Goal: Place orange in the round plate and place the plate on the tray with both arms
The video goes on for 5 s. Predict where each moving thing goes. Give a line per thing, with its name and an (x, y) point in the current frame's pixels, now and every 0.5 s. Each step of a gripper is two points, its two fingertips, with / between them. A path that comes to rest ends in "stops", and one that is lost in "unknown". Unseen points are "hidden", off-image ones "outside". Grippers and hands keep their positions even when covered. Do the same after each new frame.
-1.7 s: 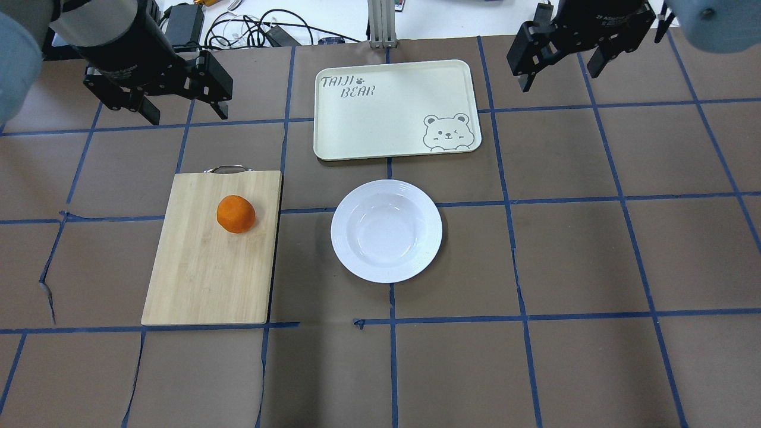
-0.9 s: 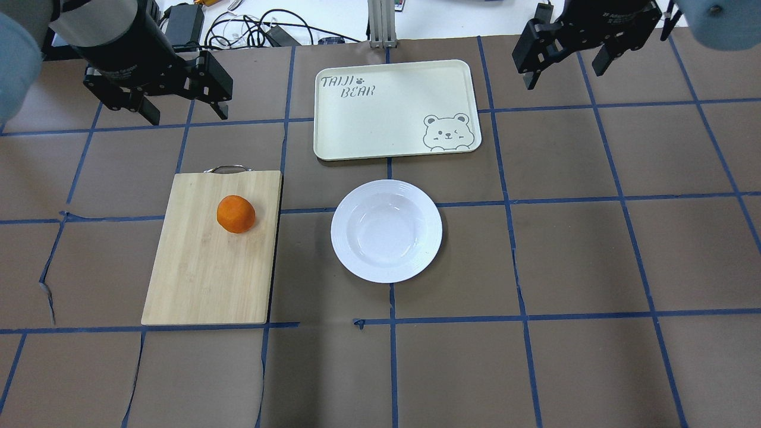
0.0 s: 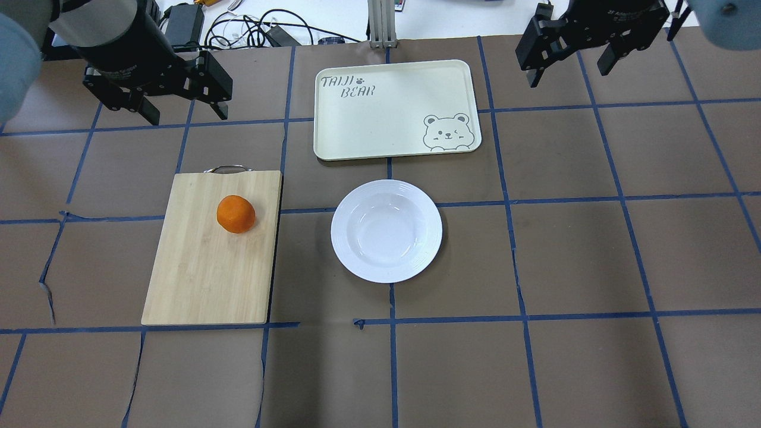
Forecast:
orange: (235, 214) (235, 214) (235, 214) (235, 214) (235, 214) (235, 214) (235, 214) (235, 214) (250, 205) (295, 201) (366, 217)
robot's left gripper: (159, 121)/(222, 115) (158, 121)/(221, 115) (158, 122)/(221, 117) (161, 155)/(219, 148) (176, 203)/(226, 194) (201, 216)/(246, 208) (215, 220)/(257, 212) (217, 217)/(256, 211) (226, 211)/(258, 205) (283, 201)/(317, 193) (354, 223)/(387, 212)

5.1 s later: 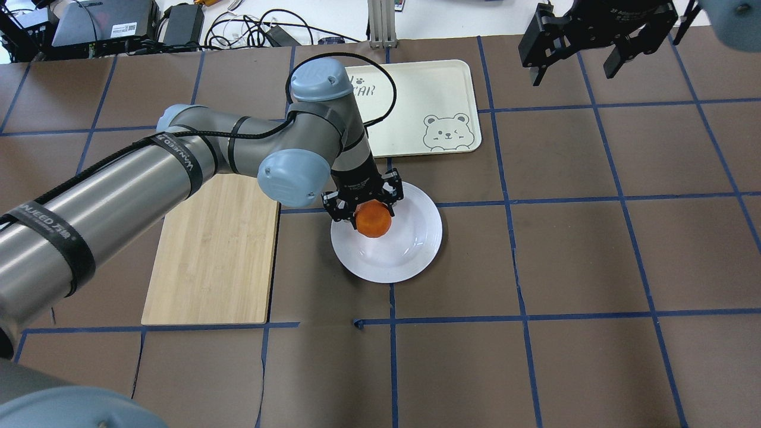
orange: (373, 219) (381, 229) (382, 231) (382, 231) (382, 231) (382, 231) (382, 231) (377, 230) (373, 229) (373, 216) (375, 175)
white round plate: (386, 231) (386, 231) (386, 231) (386, 231) (386, 231) (386, 231) (386, 231) (382, 231) (378, 230) (379, 216) (382, 174)
robot's left gripper: (357, 225)/(390, 214) (363, 234)/(399, 221) (310, 193)/(358, 178) (250, 148)/(310, 138) (234, 132)/(294, 125) (204, 122)/(266, 116) (192, 132)/(255, 124) (192, 142)/(255, 134) stops
robot's right gripper: (536, 80)/(604, 74) (534, 75)/(602, 69) (521, 94)/(582, 89) (453, 140)/(500, 148) (423, 181)/(461, 190) (414, 201)/(449, 211) (408, 207)/(442, 222) (404, 218)/(435, 236) (402, 234)/(421, 247) (409, 234)/(411, 235) (412, 191)/(414, 193)

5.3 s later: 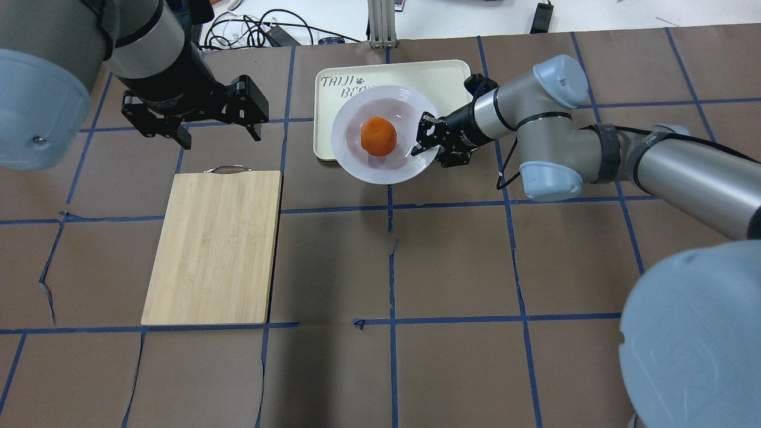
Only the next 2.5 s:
orange: (378, 137) (381, 117) (378, 110) stops
white round plate: (385, 134) (387, 116) (384, 109) stops
robot's right gripper: (414, 151)/(417, 153) (413, 129)/(415, 132) (411, 120)/(417, 125) (421, 93)/(444, 114) (470, 73)/(505, 87) (511, 50)/(560, 53)

